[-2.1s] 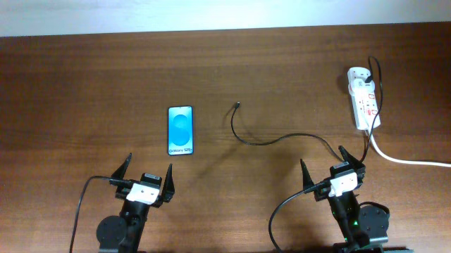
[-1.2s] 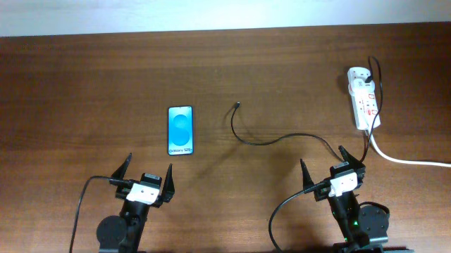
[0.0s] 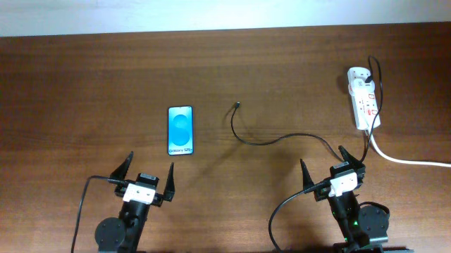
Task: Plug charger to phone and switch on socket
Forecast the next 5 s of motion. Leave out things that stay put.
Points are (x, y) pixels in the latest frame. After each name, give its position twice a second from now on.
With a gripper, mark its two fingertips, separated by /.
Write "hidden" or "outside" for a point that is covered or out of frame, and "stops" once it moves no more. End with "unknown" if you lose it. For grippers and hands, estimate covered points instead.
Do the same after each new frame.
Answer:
robot's left gripper: (133, 153)/(171, 163) (157, 99)/(190, 119) (168, 103)/(197, 122) (169, 102)/(197, 121) (136, 93)/(172, 92) (138, 106)/(172, 102) (129, 97)/(165, 91) (156, 117)/(188, 115) (162, 117)/(193, 116) (163, 128)/(193, 128) (169, 132)/(198, 131)
robot's right gripper: (302, 160)/(338, 147) (302, 160)/(338, 147) (302, 160)/(338, 147) (302, 160)/(338, 147) (302, 160)/(338, 147) (310, 152)/(348, 138) (306, 107)/(343, 97) (291, 113)/(323, 108) (291, 113)/(323, 107) (291, 115)/(323, 110) (290, 115)/(321, 110)

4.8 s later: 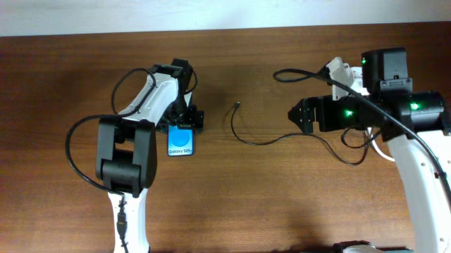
blue-screen smartphone: (180, 131) (183, 130) (183, 129) (198, 117) (209, 108) (216, 104) (221, 101) (243, 97) (286, 67) (260, 67) (244, 62)
robot's left gripper: (167, 134)/(198, 133) (171, 130)/(197, 129) (173, 130)/(196, 129) (172, 106)/(196, 102) (204, 114)/(220, 93) (222, 113)/(233, 88) (222, 113)/(233, 88) (228, 100)/(229, 96) (229, 85)/(238, 74) (224, 72)/(233, 57) (233, 67)/(245, 50)
robot's right gripper: (290, 115)/(322, 110) (290, 115)/(321, 110) (290, 115)/(321, 110) (286, 104)/(315, 104) (260, 91)/(287, 101) (235, 96)/(248, 101) (231, 100)/(239, 102) (233, 104)/(233, 104) (302, 64)/(302, 64) (270, 73)/(270, 73) (248, 73)/(248, 73)

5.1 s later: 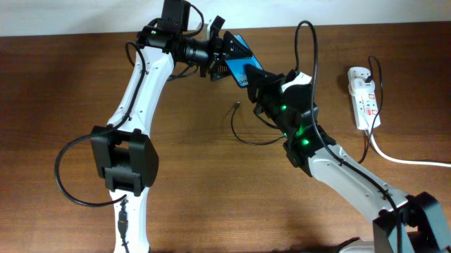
blue-screen smartphone: (241, 61) (241, 61) (245, 52) (170, 80) (160, 83) (160, 83) (161, 86) (174, 87) (193, 80) (194, 75) (196, 73)
black charger cable: (317, 137) (317, 137) (317, 137) (317, 137) (317, 137) (317, 137) (318, 137) (318, 138) (311, 141) (295, 142) (291, 142)
robot's left gripper: (240, 69)/(251, 53) (241, 58)/(245, 50) (246, 41)/(246, 40) (174, 69)/(175, 69) (162, 73)/(162, 72) (161, 73)/(162, 72) (162, 74)/(162, 73) (176, 85)/(176, 84) (200, 59)/(200, 59) stops
robot's right gripper: (247, 68)/(247, 68) (246, 68)/(246, 68) (249, 60)/(247, 66) (281, 82)/(293, 97) (237, 103)/(248, 109) (232, 108)/(237, 111) (245, 100)/(246, 100) (249, 103)/(249, 103) (238, 121)/(238, 121) (202, 124)/(202, 124) (201, 124)/(201, 124)

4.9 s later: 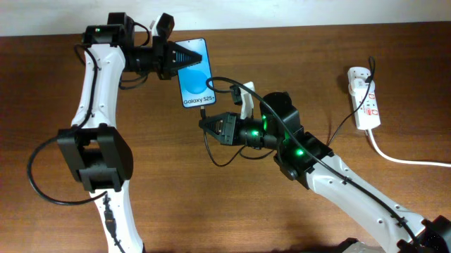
blue-screen smartphone: (195, 73) (201, 74) (202, 75) (208, 83) (192, 99) (206, 103) (203, 107) (201, 110) (198, 114) stops
black charger cable: (290, 142) (292, 142) (292, 142) (290, 143) (283, 150) (285, 145) (287, 144) (289, 143) stops
robot's left gripper: (201, 58)/(201, 57) (207, 59)/(207, 59) (209, 60)/(209, 60) (215, 68)/(215, 67) (200, 88)/(200, 88) (213, 93)/(213, 93) (205, 99)/(205, 99) (193, 108)/(202, 104) (158, 102)/(174, 99) (120, 65)/(159, 62) (121, 64)/(160, 62)
robot's right gripper: (202, 124)/(202, 124) (206, 122)/(206, 122) (206, 123)/(206, 123) (245, 112)/(252, 115) (273, 107)/(286, 107) (286, 112)/(300, 113) (286, 113)/(300, 114) (288, 114)/(302, 115) (288, 115)/(302, 116) (402, 112)/(421, 124) (403, 93)/(424, 112)

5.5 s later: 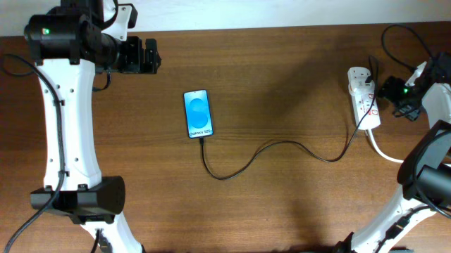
robot's left gripper: (121, 64)/(160, 62) (121, 64)/(160, 62) (121, 64)/(160, 62) (121, 64)/(160, 62) (121, 64)/(160, 62) (122, 64)/(160, 62) (122, 64)/(160, 63) (122, 64)/(160, 62) (122, 65)/(163, 71) (135, 143)/(173, 156) (127, 156)/(166, 164)
robot's right gripper: (377, 92)/(398, 107) (372, 94)/(392, 110) (368, 96)/(388, 112) (404, 59)/(441, 73) (310, 106)/(343, 90) (309, 128)/(351, 105) (302, 159)/(339, 146) stops

